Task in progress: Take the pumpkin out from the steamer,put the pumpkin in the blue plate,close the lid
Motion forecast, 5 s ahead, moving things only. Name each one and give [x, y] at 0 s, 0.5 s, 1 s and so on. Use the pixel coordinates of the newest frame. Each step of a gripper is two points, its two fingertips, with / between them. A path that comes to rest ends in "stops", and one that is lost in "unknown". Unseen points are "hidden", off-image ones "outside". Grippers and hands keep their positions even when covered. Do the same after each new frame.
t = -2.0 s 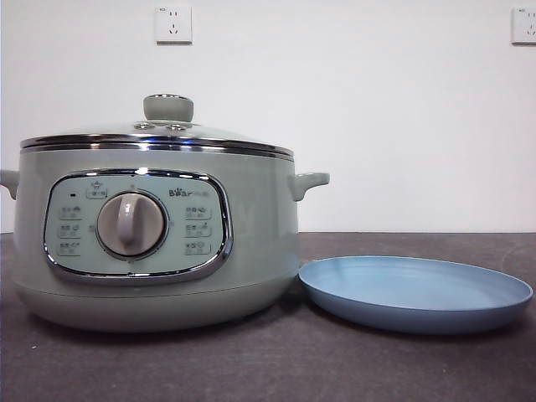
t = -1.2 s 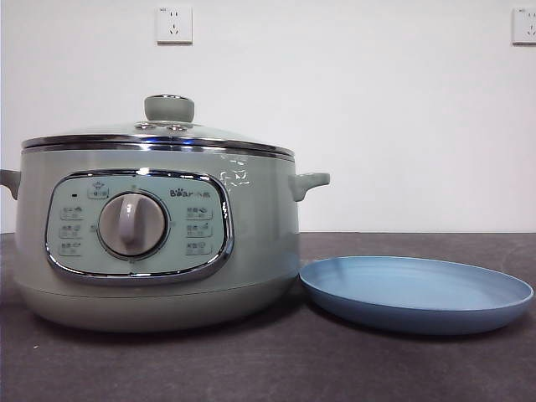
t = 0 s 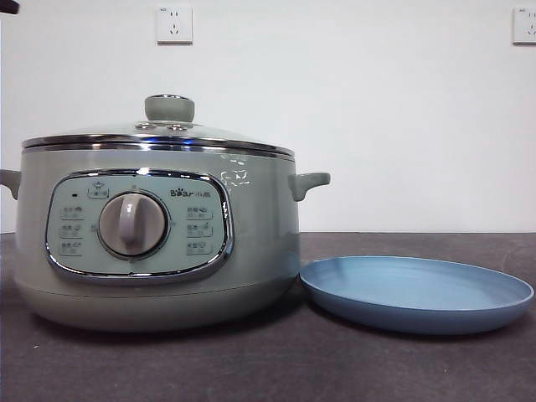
glass steamer lid: [158, 133] [158, 133] [158, 133] [158, 133] [158, 133] [147, 87] [131, 20] hidden hidden hidden hidden
left gripper: [18, 12]/[18, 5] [92, 28]/[96, 22] [150, 98]/[204, 76] [149, 122]/[203, 110] [151, 121]/[196, 115] [152, 120]/[194, 116] outside outside outside outside outside
right gripper: outside outside outside outside outside outside [449, 29]/[470, 55] [282, 30]/[341, 81] [147, 100]/[224, 129] [132, 194]/[206, 198] [231, 96]/[298, 84]

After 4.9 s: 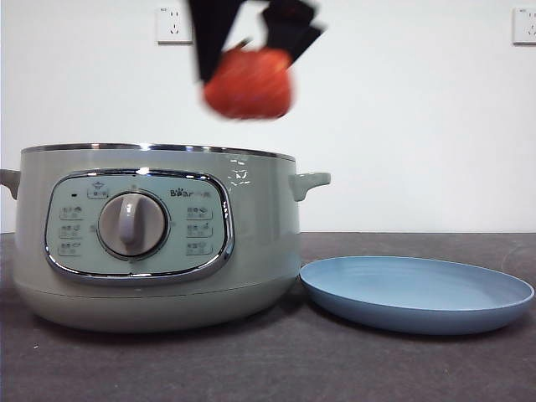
glass steamer lid: hidden hidden hidden hidden [70, 14] [116, 59] [150, 105] [165, 130] [162, 133] stops
orange pumpkin: [248, 82] [377, 151] [405, 232] [412, 268] stops
left gripper: outside outside outside outside outside [112, 31]/[154, 29] [149, 80]/[191, 81] [156, 116]/[199, 112] [152, 117]/[196, 114] [152, 117]/[195, 114] [144, 109]/[195, 98]
right gripper: [205, 82]/[270, 70] [331, 150]/[407, 139] [359, 231]/[433, 219] [366, 241]/[439, 233] [370, 119]/[448, 132] [378, 44]/[459, 70] [377, 41]/[457, 67] stops

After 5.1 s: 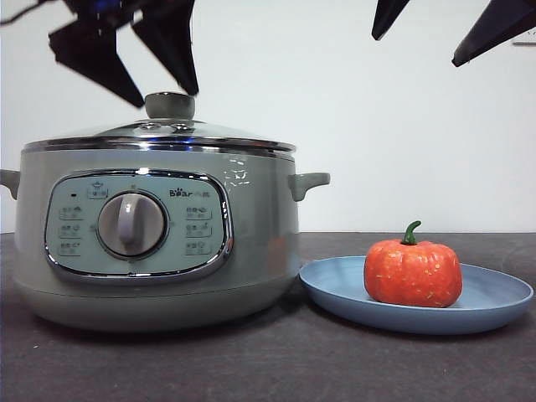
left gripper: [142, 106]/[195, 94] [102, 2]/[114, 0] [10, 8]/[17, 4] [1, 41]/[3, 35] outside outside outside outside outside outside outside
right gripper: [375, 39]/[455, 65] [440, 0]/[456, 5] [489, 1]/[505, 1] [492, 20]/[496, 30] [504, 56]/[510, 66] [519, 81]/[525, 92] [526, 95]/[532, 105] [528, 97]/[534, 107] outside outside outside

